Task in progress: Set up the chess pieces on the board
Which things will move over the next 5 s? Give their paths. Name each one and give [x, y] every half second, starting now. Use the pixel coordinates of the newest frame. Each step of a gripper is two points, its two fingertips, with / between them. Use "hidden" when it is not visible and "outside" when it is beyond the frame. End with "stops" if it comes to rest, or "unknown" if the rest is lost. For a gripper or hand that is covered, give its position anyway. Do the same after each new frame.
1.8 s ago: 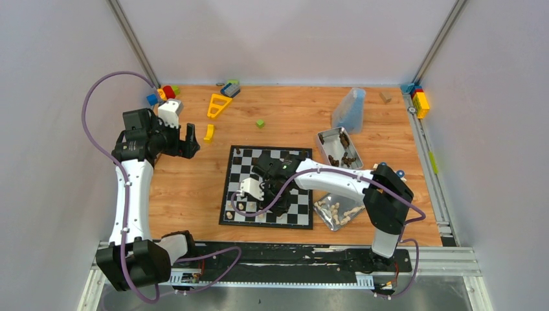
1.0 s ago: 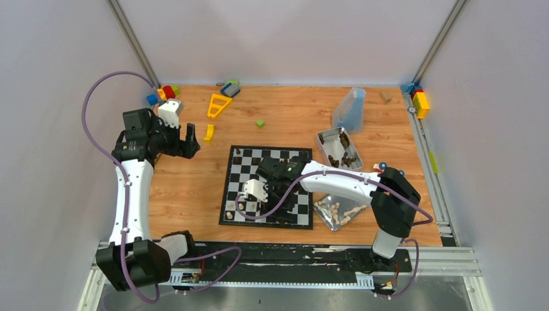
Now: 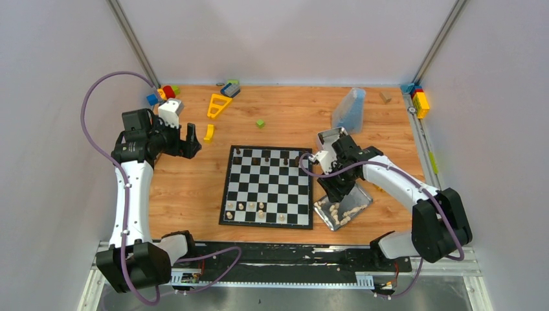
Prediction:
light wooden pawn: [336, 206] [336, 206] [336, 206] [336, 206] hidden hidden hidden hidden hidden [302, 208] [302, 208]
robot's right gripper: [331, 201]/[337, 194] [335, 202]/[339, 197] [336, 204]/[339, 200] [335, 206]/[338, 203] [339, 202]/[340, 200] [343, 192]/[345, 190] [318, 187]/[319, 185] [302, 207]/[303, 204] [301, 208]/[302, 206] [307, 202]/[312, 189] [327, 209]/[333, 199]

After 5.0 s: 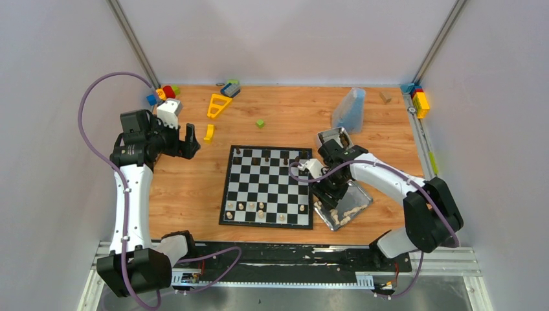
light wooden pawn: [332, 208] hidden hidden hidden hidden hidden hidden hidden [293, 207] stops
robot's right gripper: [327, 210]/[333, 200] [330, 209]/[333, 204] [330, 206]/[331, 205] [319, 191]/[320, 189] [292, 201]/[293, 199] [291, 206]/[291, 204] [292, 208]/[293, 205] [296, 202]/[301, 188] [345, 203]/[354, 193] [341, 211]/[348, 201] [334, 215]/[339, 205]

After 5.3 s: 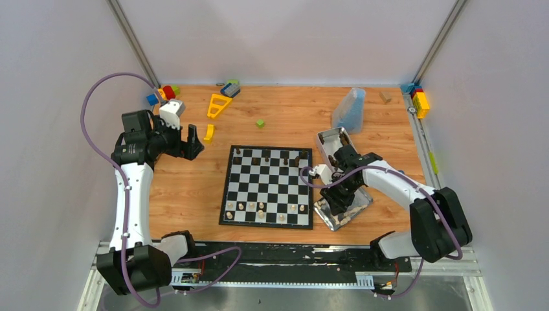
robot's left gripper: [181, 140]/[203, 146] [181, 140]/[203, 147] [182, 140]/[203, 147] [206, 143]/[221, 156] [248, 155]/[254, 175] [250, 158]/[255, 177] [240, 153]/[248, 176] [223, 152]/[234, 175] [226, 154]/[237, 176] [226, 158]/[238, 179] [229, 159]/[240, 180]
robot's right gripper: [333, 214]/[335, 209] [334, 208]/[335, 206] [332, 197]/[333, 195] [329, 195]/[330, 193] [334, 197]/[336, 195] [334, 200]/[339, 194] [339, 197]/[348, 186] [351, 189]/[362, 179] [352, 197]/[362, 185] [346, 201]/[352, 188] [342, 205]/[345, 195]

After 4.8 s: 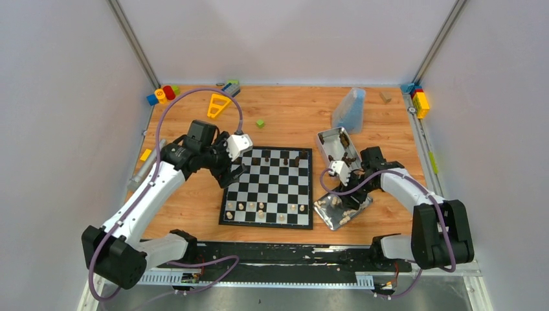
light wooden rook: [341, 201] hidden [342, 185] [323, 177] hidden hidden hidden [300, 164] [301, 157] stops
robot's left gripper: [228, 158]/[239, 180] [233, 162]/[242, 182] [239, 159]/[247, 179] [262, 151]/[266, 173] [294, 162]/[290, 185] [299, 166]/[296, 180] [298, 172]/[297, 177] [295, 162]/[295, 166] [304, 158]/[305, 161] stops
robot's right gripper: [342, 206]/[346, 195] [342, 201]/[343, 198] [350, 202]/[351, 199] [326, 172]/[327, 170] [302, 175]/[302, 173] [300, 176]/[300, 174] [300, 176]/[300, 174] [313, 157]/[316, 151] [309, 152]/[309, 150] [308, 153]/[307, 152] [307, 155]/[307, 154]

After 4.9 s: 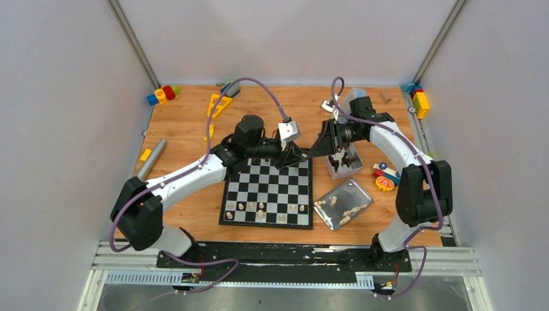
light wooden rook: [305, 156] [302, 164] [299, 172] [290, 191] hidden hidden hidden hidden hidden hidden hidden
robot's left gripper: [306, 156]/[307, 160] [303, 152]/[306, 162] [254, 136]/[265, 158] [197, 139]/[217, 151] [187, 142]/[210, 151] stops
robot's right gripper: [307, 155]/[306, 154] [307, 155]/[307, 155] [308, 165]/[308, 163] [291, 191]/[292, 188] [292, 205]/[292, 201] [308, 220]/[308, 217] [306, 219]/[306, 216] [306, 219]/[305, 216] [305, 222]/[305, 214] [312, 199]/[316, 186] [330, 203]/[336, 193]

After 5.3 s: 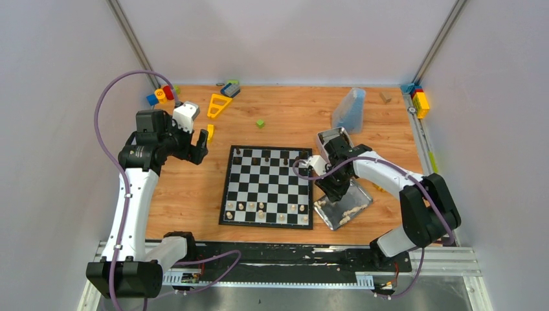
light wooden chess piece: [324, 203] [329, 199] [305, 210] hidden [291, 218] stops
robot's right gripper: [331, 201]/[334, 196] [332, 196]/[332, 195] [305, 205]/[305, 203] [296, 218]/[296, 216] [293, 217]/[293, 215] [290, 218]/[290, 214] [295, 211]/[296, 197] [345, 204]/[353, 192] [356, 214]/[363, 201] [355, 213]/[360, 203] [355, 207]/[357, 204]

